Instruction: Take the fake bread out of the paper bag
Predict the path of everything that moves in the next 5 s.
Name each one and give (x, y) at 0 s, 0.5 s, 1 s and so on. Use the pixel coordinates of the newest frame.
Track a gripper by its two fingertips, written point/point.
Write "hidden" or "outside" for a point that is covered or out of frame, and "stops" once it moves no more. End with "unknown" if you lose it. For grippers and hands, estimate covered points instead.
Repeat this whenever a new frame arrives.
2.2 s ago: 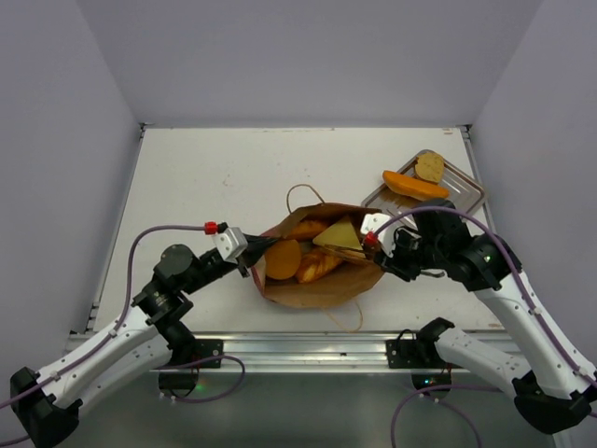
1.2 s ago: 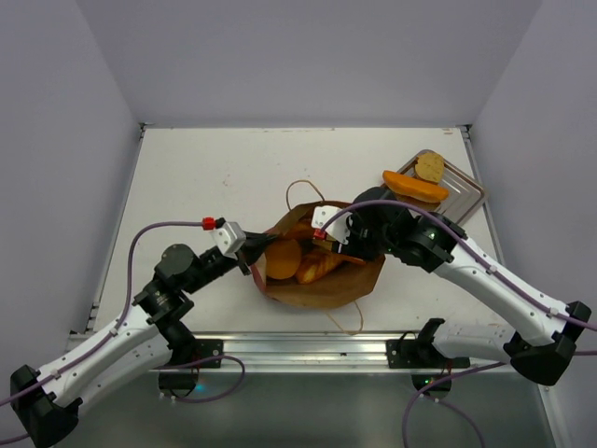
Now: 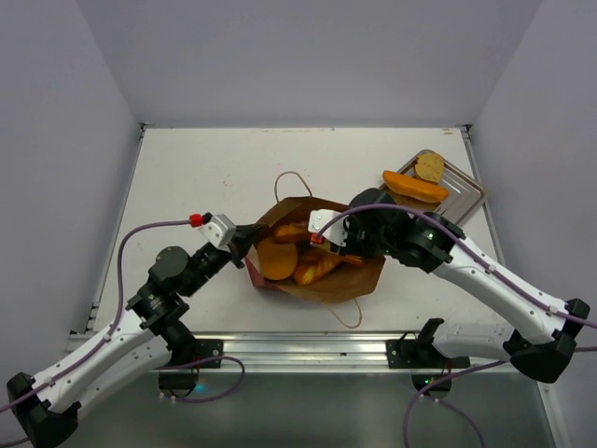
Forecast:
red and brown paper bag: (313, 250) (300, 238) (297, 233) (289, 236) (278, 239) (276, 240) (275, 240) (275, 239) (275, 239) (276, 239) (281, 241)
metal tongs: (340, 241) (365, 233) (373, 175) (404, 171) (433, 198) (446, 218) (456, 232) (458, 240) (461, 242) (460, 239) (450, 228)
long orange bread: (296, 232) (296, 217) (304, 151) (344, 130) (392, 156) (408, 176) (420, 196) (422, 209) (424, 213) (424, 217) (424, 217)
triangular sandwich: (338, 244) (329, 235) (322, 230) (315, 231) (303, 232) stops
round orange muffin: (277, 259) (272, 256) (271, 255) (263, 256) (250, 259) stops
striped golden loaf: (317, 265) (315, 260) (315, 252) (308, 253) (294, 256) stops
robot's left gripper: (262, 225)/(262, 225) (248, 214)/(248, 214) (244, 211)/(244, 211) (234, 214)/(234, 214) (223, 218)/(223, 218) (219, 221)/(219, 221) (221, 223)/(221, 223) (222, 224)/(222, 224) (222, 224)/(222, 224) (222, 224)/(222, 224) (228, 222)/(228, 222)
robot's right gripper: (350, 243)/(352, 233) (360, 232)/(363, 223) (379, 192)/(385, 183) (408, 156)/(416, 150) (426, 198)/(434, 197) (433, 220)/(438, 222) (447, 229)/(451, 234) (450, 239)/(453, 244) (453, 239)/(456, 246) (452, 237)/(456, 246) (446, 228)/(449, 232)

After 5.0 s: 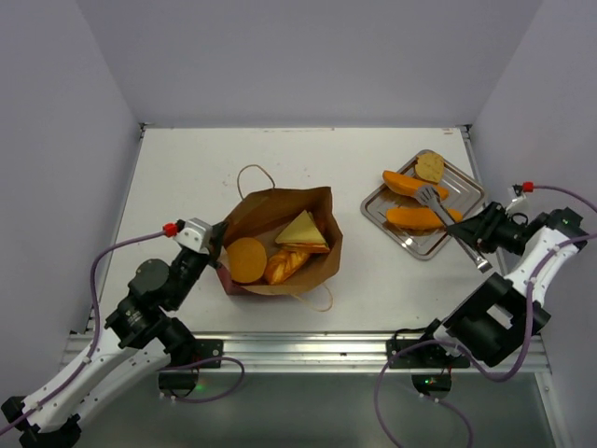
red and brown paper bag: (280, 242) (289, 238) (297, 236) (297, 236) (296, 236) (289, 228) (276, 222) (291, 225) (296, 226) stops
metal tongs: (453, 229) (424, 223) (415, 209) (386, 222) (362, 231) (360, 222) (352, 219) (335, 229) (326, 230) (321, 230) (321, 234)
triangular sandwich: (302, 234) (311, 232) (320, 230) (319, 232) (317, 231) (313, 214) (296, 209) (302, 204) stops
round orange muffin: (246, 259) (254, 252) (261, 248) (259, 247) (257, 244) (249, 233) (243, 225) (257, 235) (261, 239) stops
striped golden loaf: (291, 258) (297, 254) (302, 251) (300, 252) (298, 250) (287, 234) (270, 224) (284, 227) (288, 229) stops
robot's left gripper: (228, 222)/(228, 222) (240, 213)/(240, 213) (252, 207)/(252, 207) (256, 208)/(256, 208) (245, 200)/(245, 200) (232, 196)/(232, 196) (240, 208)/(240, 208) (255, 219)/(255, 219) stops
robot's right gripper: (446, 228)/(449, 232) (419, 229)/(425, 224) (423, 209)/(431, 200) (366, 211)/(369, 203) (365, 242)/(367, 235) (377, 237)/(379, 231) (363, 225)/(365, 220) (347, 237)/(349, 229) (345, 233)/(349, 221) stops

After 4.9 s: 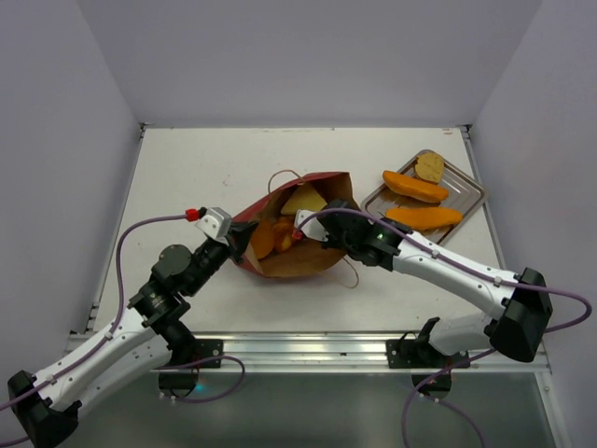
red and brown paper bag: (297, 225) (296, 226) (295, 226) (295, 227) (294, 225) (295, 223) (295, 224) (294, 222) (292, 216) (293, 213) (294, 210)
metal tongs: (321, 233) (325, 237) (329, 240) (330, 242) (322, 239) (318, 236) (331, 237) (337, 235) (344, 228) (367, 216) (396, 204)
triangular sandwich: (304, 203) (302, 208) (301, 213) (299, 216) (296, 212) (294, 210) (298, 214) (299, 218) (303, 210) (330, 191) (362, 171)
striped golden loaf: (288, 229) (291, 227) (295, 226) (297, 224) (295, 220) (294, 218) (297, 222) (298, 221) (295, 224) (296, 223) (299, 220)
robot's left gripper: (257, 222)/(257, 222) (256, 219)/(256, 219) (258, 217)/(258, 217) (258, 217)/(258, 217) (258, 218)/(258, 218) (257, 218)/(257, 218) (255, 217)/(255, 217) (259, 215)/(259, 215) (260, 208)/(260, 208) (261, 198)/(261, 198) (261, 198)/(261, 198)
robot's right gripper: (350, 229)/(351, 224) (347, 232)/(349, 227) (350, 245)/(353, 234) (350, 243)/(352, 230) (344, 241)/(347, 227) (347, 236)/(349, 229) (349, 237)/(351, 230) (355, 239)/(357, 232) (362, 232)/(364, 225) (380, 218)/(383, 210) (412, 206)/(417, 199)

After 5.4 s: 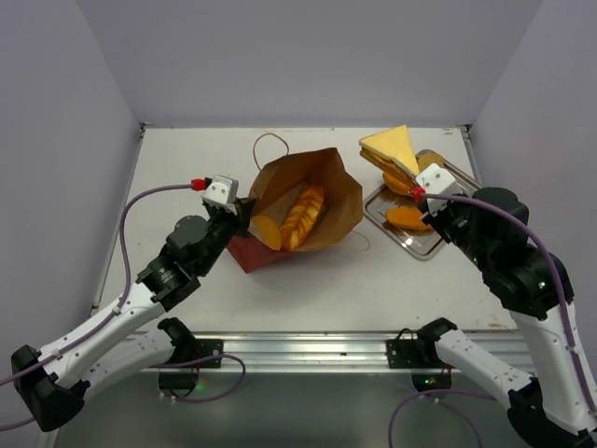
red and brown paper bag: (295, 208) (293, 214) (291, 220) (290, 223) (290, 223) (291, 224) (295, 231) (298, 240) (309, 234) (314, 224) (315, 219)
metal tongs: (420, 194) (425, 202) (430, 210) (432, 213) (431, 216) (433, 215) (425, 206) (399, 234) (382, 259) (366, 237) (351, 228)
triangular sandwich: (390, 154) (402, 169) (415, 185) (420, 191) (419, 195) stops
round orange muffin: (265, 233) (261, 239) (257, 246) (256, 248) (256, 248) (256, 248) (258, 248) (263, 248) (273, 240) (292, 227) (298, 223)
striped golden loaf: (301, 217) (299, 222) (296, 226) (295, 228) (295, 228) (296, 228) (298, 229) (304, 232) (310, 223) (315, 211) (315, 208)
robot's left gripper: (254, 199)/(254, 199) (245, 212)/(245, 212) (246, 217)/(246, 217) (248, 219)/(248, 219) (248, 220)/(248, 220) (249, 220)/(249, 220) (255, 225)/(255, 225) (270, 232)/(270, 232) (283, 230)/(283, 230) (292, 223)/(292, 223) (293, 221)/(293, 221)
robot's right gripper: (432, 205)/(438, 200) (437, 218)/(443, 215) (441, 224)/(446, 221) (438, 227)/(444, 224) (434, 230)/(443, 225) (432, 228)/(443, 223) (421, 208)/(430, 199) (406, 237)/(410, 225) (390, 258)/(391, 246) (358, 244)/(362, 238) (340, 229)/(346, 224)

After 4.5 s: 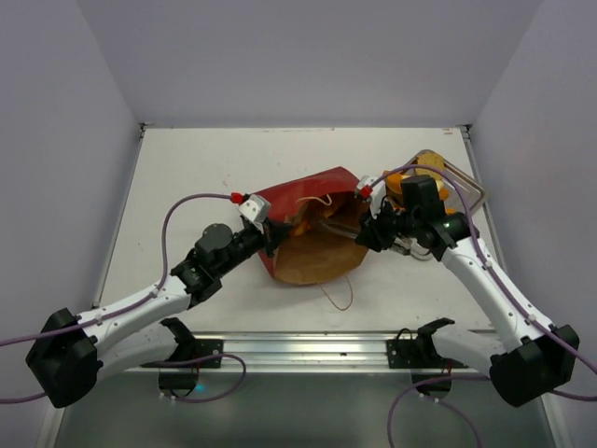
red and brown paper bag: (314, 224) (315, 219) (315, 217) (317, 217) (317, 217) (317, 215) (317, 218) (315, 220) (312, 211) (310, 202) (301, 198)
metal tongs: (366, 236) (351, 228) (340, 229) (346, 227) (342, 228) (338, 233) (337, 232) (354, 231) (367, 232) (378, 232) (390, 229)
round orange muffin: (293, 227) (298, 223) (298, 223) (297, 223) (296, 224) (295, 223) (295, 224) (299, 214) (305, 207) (312, 200) (323, 188)
striped golden loaf: (315, 211) (315, 208) (316, 207) (317, 208) (316, 208) (316, 208) (318, 212) (322, 203) (314, 192) (305, 190) (294, 193)
robot's left gripper: (292, 224)/(292, 224) (294, 221)/(294, 221) (295, 216)/(295, 216) (294, 215)/(294, 215) (294, 214)/(294, 214) (294, 215)/(294, 215) (287, 210)/(287, 210) (281, 208)/(281, 208) (275, 200)/(275, 200) (272, 191)/(272, 191) (266, 188)/(266, 188)
robot's right gripper: (356, 241)/(360, 235) (340, 228)/(345, 223) (329, 236)/(335, 229) (334, 228)/(341, 220) (331, 232)/(339, 224) (328, 236)/(332, 232) (333, 234)/(334, 233) (352, 234)/(352, 234) (368, 238)/(368, 237) (378, 236)/(378, 235) (388, 235)/(389, 234)

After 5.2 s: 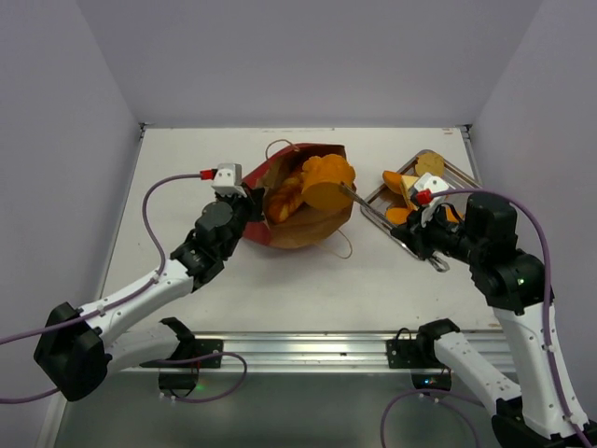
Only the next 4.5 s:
red and brown paper bag: (297, 197) (282, 189) (276, 195) (273, 206) stops
metal tongs: (394, 227) (409, 214) (421, 208) (436, 203) (452, 199) (473, 195) (481, 197) (478, 201) (478, 202) (472, 201)
round orange muffin: (327, 182) (349, 163) (371, 157) (396, 156) (420, 152) (449, 150) (468, 157) (470, 164) (472, 171) (465, 169)
striped golden loaf: (290, 193) (273, 183) (265, 191) (263, 200) (264, 202) stops
robot's left gripper: (262, 188)/(262, 188) (246, 185)/(246, 185) (234, 193)/(234, 193) (232, 207)/(232, 207) (237, 209)/(237, 209) (241, 211)/(241, 211) stops
robot's right gripper: (393, 230)/(393, 229) (407, 216)/(408, 216) (419, 210)/(420, 210) (432, 204)/(433, 204) (449, 202)/(449, 202) (473, 193)/(473, 193) (478, 197)/(478, 197) (474, 201)/(475, 202) (476, 200)/(476, 200) (470, 199)/(469, 200)

